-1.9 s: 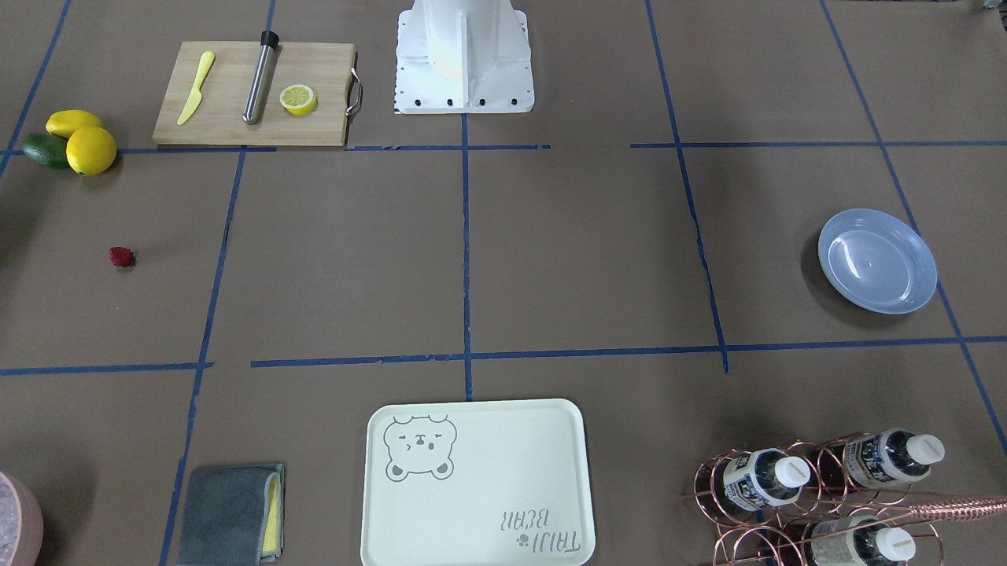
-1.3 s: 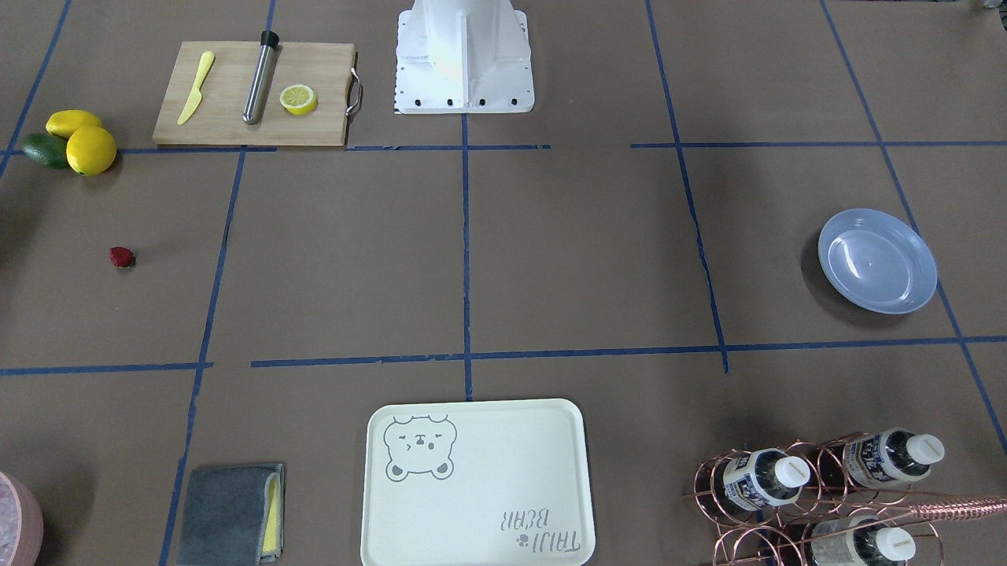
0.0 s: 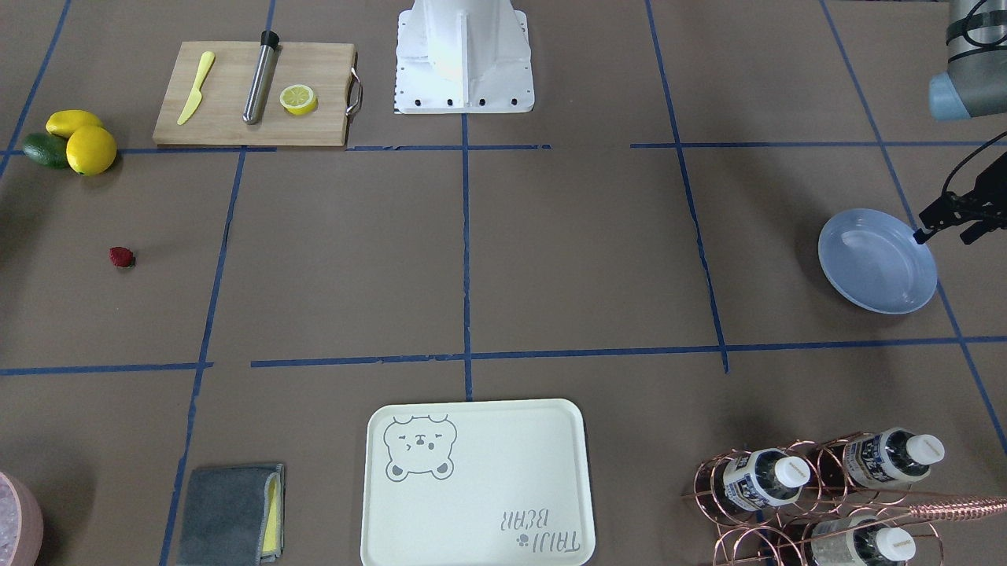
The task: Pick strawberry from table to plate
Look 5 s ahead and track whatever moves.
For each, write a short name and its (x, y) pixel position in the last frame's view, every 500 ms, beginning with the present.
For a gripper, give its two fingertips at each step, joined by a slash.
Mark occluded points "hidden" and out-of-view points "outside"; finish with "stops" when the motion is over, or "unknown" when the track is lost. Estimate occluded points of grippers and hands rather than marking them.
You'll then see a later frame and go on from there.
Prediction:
light blue plate: (876, 261) (876, 261) (874, 258) (871, 254) (843, 255) (789, 262) (736, 269) (645, 260) (527, 239) (469, 229) (464, 228)
robot's left gripper: (964, 240)/(919, 239) (951, 246)/(910, 245) (937, 250)/(907, 250) (923, 252)/(917, 251) (920, 254)/(916, 254) (937, 264)/(934, 264) (862, 265)/(859, 266) (660, 232)/(658, 233) (546, 214)/(544, 215) (518, 204)/(516, 205) (523, 207)/(517, 208)

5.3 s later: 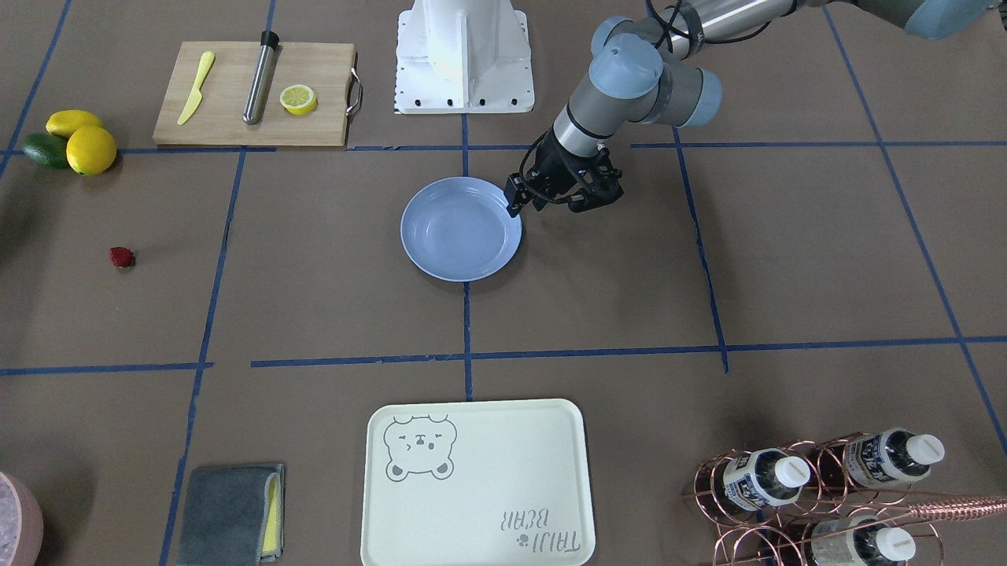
red strawberry: (121, 256) (121, 256) (121, 256) (121, 256) (121, 256) (121, 256) (121, 256) (121, 256) (181, 248) (241, 239) (393, 207)
robot's left gripper: (533, 207)/(514, 211) (579, 208)/(536, 219) (643, 207)/(593, 218) (675, 208)/(622, 219) (679, 209)/(625, 221) (680, 212)/(627, 223) (681, 212)/(628, 224) (682, 211)/(630, 223) (686, 211)/(634, 223) (738, 223)/(682, 231) (842, 237)/(778, 238)
robot's right gripper: outside outside outside (87, 272)/(29, 278) (125, 265)/(67, 270) (143, 264)/(88, 269) (144, 260)/(96, 265) (135, 262)/(112, 264) (148, 256)/(128, 258) (252, 246)/(232, 248) (405, 214)/(386, 215)

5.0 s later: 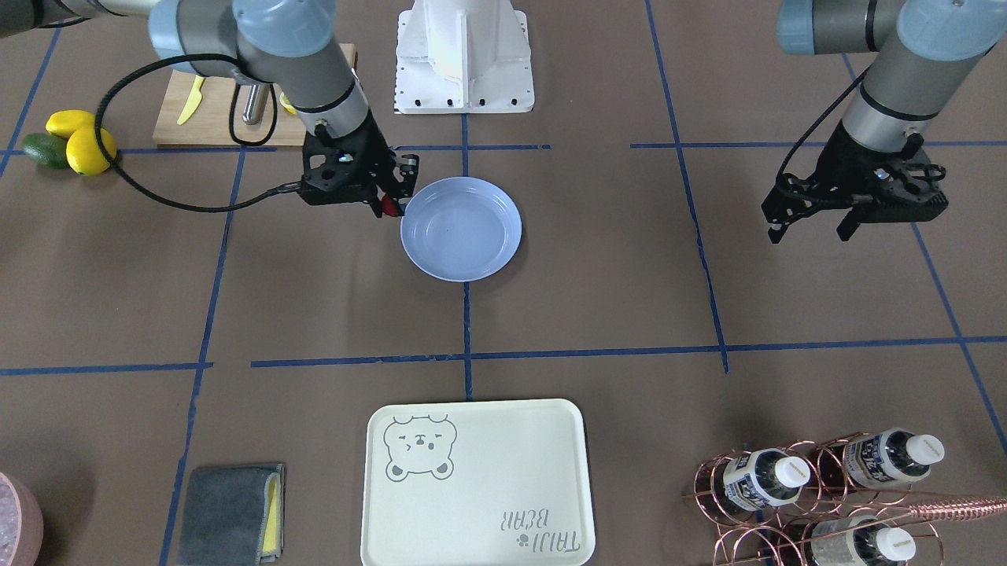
red strawberry: (390, 206) (423, 215) (455, 225) (466, 229) stops
robot's left gripper: (837, 236)/(773, 238) (893, 238)/(825, 237) (900, 238)/(832, 237) (901, 240)/(833, 239) (902, 241)/(835, 240) (938, 245)/(867, 244) outside/(952, 242) outside outside outside/(1003, 187) outside
robot's right gripper: (398, 214)/(379, 216) (461, 224)/(443, 225) (473, 234)/(456, 235) (472, 234)/(455, 235) (485, 231)/(442, 234) (451, 231)/(393, 234) (307, 240)/(237, 245) (86, 243)/(3, 257) outside outside outside

